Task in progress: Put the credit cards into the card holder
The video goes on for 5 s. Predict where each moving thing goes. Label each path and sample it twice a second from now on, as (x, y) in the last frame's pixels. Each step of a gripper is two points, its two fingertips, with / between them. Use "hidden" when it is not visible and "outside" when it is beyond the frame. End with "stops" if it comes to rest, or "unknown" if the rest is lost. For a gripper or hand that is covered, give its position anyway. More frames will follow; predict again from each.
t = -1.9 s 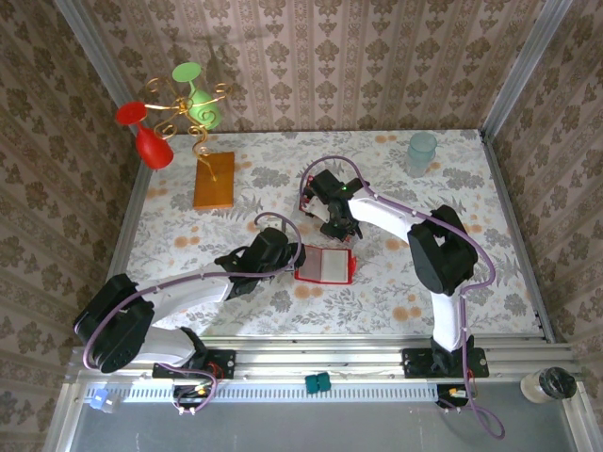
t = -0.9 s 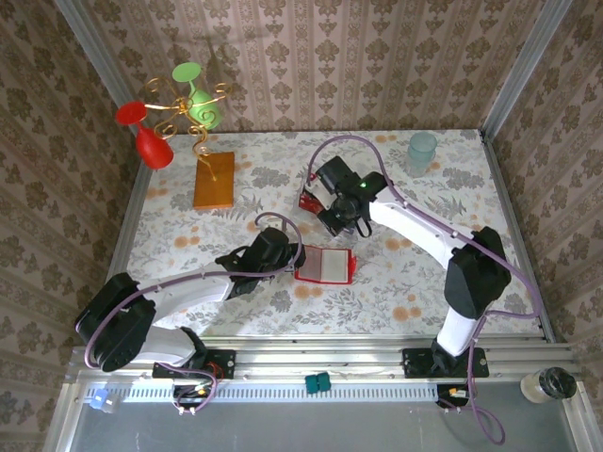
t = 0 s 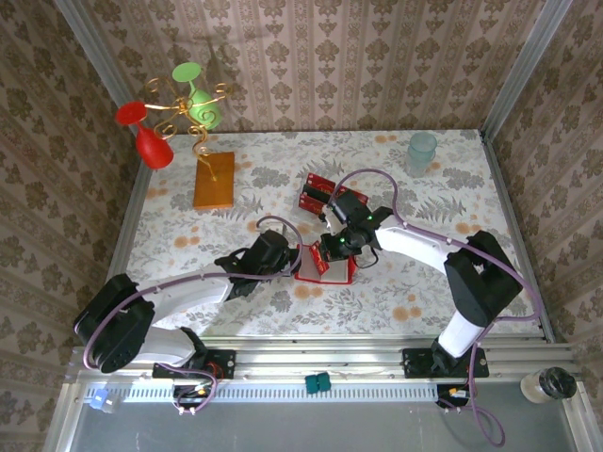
robot's left gripper: (276, 253)/(295, 254) (276, 257)/(296, 260) (279, 262)/(298, 265) (279, 264)/(298, 268) stops
robot's right gripper: (322, 255)/(323, 255) (321, 259)/(321, 259) (320, 259)/(321, 259) (319, 258)/(319, 258) (328, 245)/(329, 245) (338, 254)/(338, 255) (332, 252)/(333, 252) (331, 254)/(331, 254) (331, 256)/(332, 257) (331, 259)/(331, 259) (331, 262)/(331, 262)

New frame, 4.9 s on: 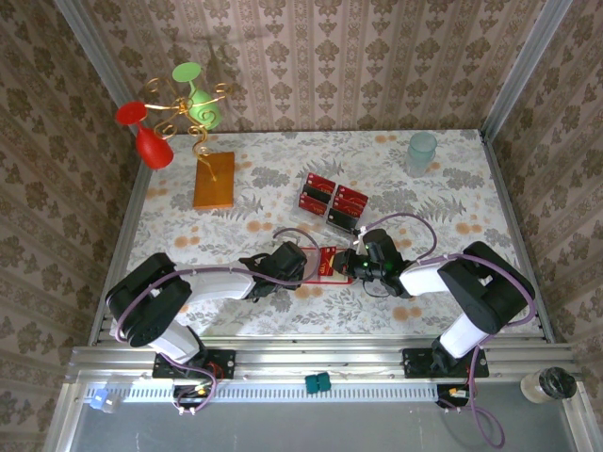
red credit card: (327, 262) (327, 263) (327, 264) (327, 266) (321, 265) (318, 265) (316, 264) (312, 264) (310, 264) stops
robot's right gripper: (331, 262)/(331, 262) (330, 263)/(331, 263) (331, 264)/(332, 265) (331, 267)/(332, 267) (326, 266)/(326, 266) (326, 263)/(333, 265) (326, 265)/(327, 266) (314, 266)/(315, 266) stops

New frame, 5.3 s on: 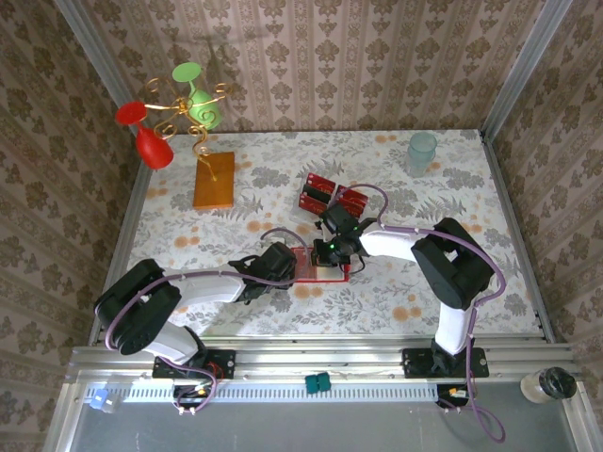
robot's left gripper: (269, 268)/(287, 270) (264, 268)/(282, 270) (263, 259)/(282, 259) (293, 256)/(312, 259) (294, 261)/(314, 265) (299, 261)/(319, 265) (303, 263)/(322, 267) stops
robot's right gripper: (314, 263)/(314, 263) (314, 256)/(315, 256) (328, 248)/(329, 248) (334, 250)/(335, 250) (332, 254)/(333, 254) (329, 255)/(330, 255) (328, 255)/(329, 255) (326, 255)/(330, 255) stops

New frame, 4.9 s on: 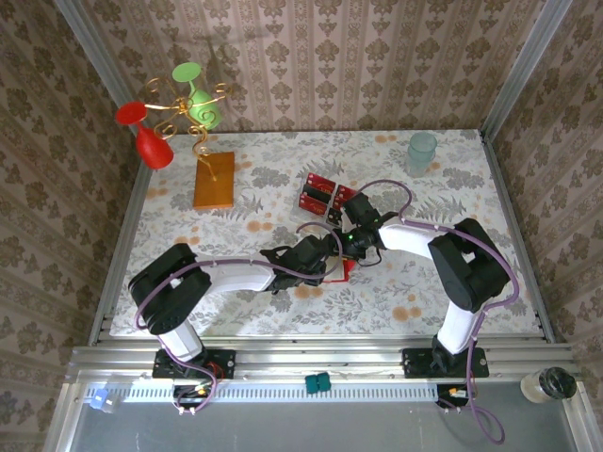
robot's left gripper: (303, 265)/(318, 269) (300, 257)/(318, 260) (266, 249)/(286, 250) (261, 252)/(281, 252) (263, 256)/(283, 257) (264, 257)/(285, 258) (268, 260)/(290, 262) (276, 267)/(297, 269) stops
robot's right gripper: (323, 252)/(334, 255) (317, 248)/(328, 251) (296, 251)/(307, 254) (292, 254)/(304, 258) (306, 246)/(310, 247) (311, 259)/(312, 259) (309, 260)/(309, 260) (308, 259)/(309, 259) (325, 206)/(334, 206) (335, 213)/(344, 209) (339, 216)/(348, 211)

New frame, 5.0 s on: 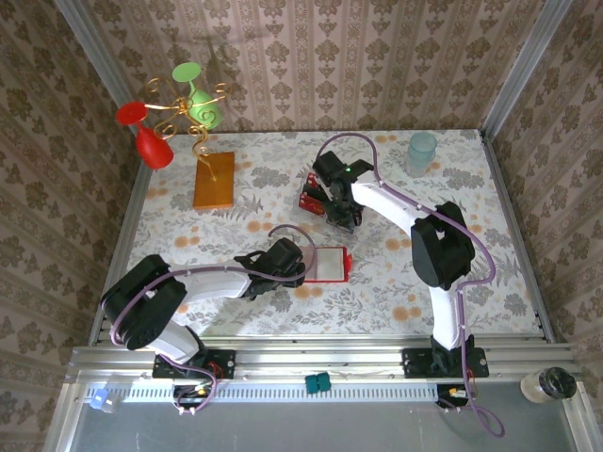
black credit card: (341, 219) (338, 219) (337, 219) (337, 219) (336, 220) (330, 219) (324, 228) (319, 243) (314, 259) stops
robot's right gripper: (339, 216)/(348, 211) (342, 215)/(345, 213) (339, 218)/(344, 213) (338, 219)/(345, 212) (340, 219)/(343, 216) (336, 219)/(336, 219) (330, 215)/(330, 214) (324, 247)/(325, 247) (317, 256)/(318, 256) stops

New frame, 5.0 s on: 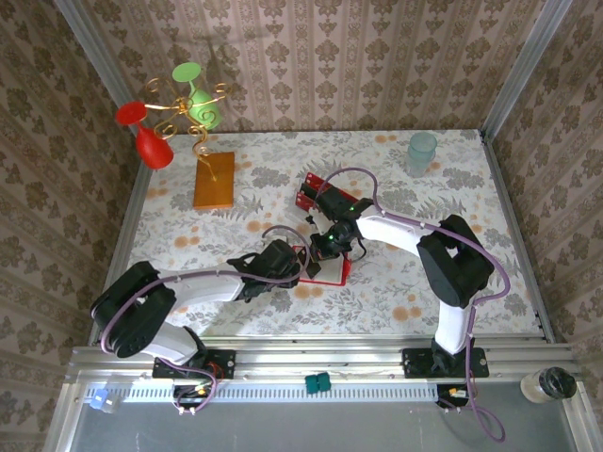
black credit card: (310, 262) (309, 261) (320, 250) (322, 250) (323, 251) (324, 253) stops
robot's right gripper: (314, 259)/(315, 259) (314, 257)/(314, 257) (325, 249)/(326, 249) (330, 252)/(331, 252) (328, 253)/(329, 254) stops

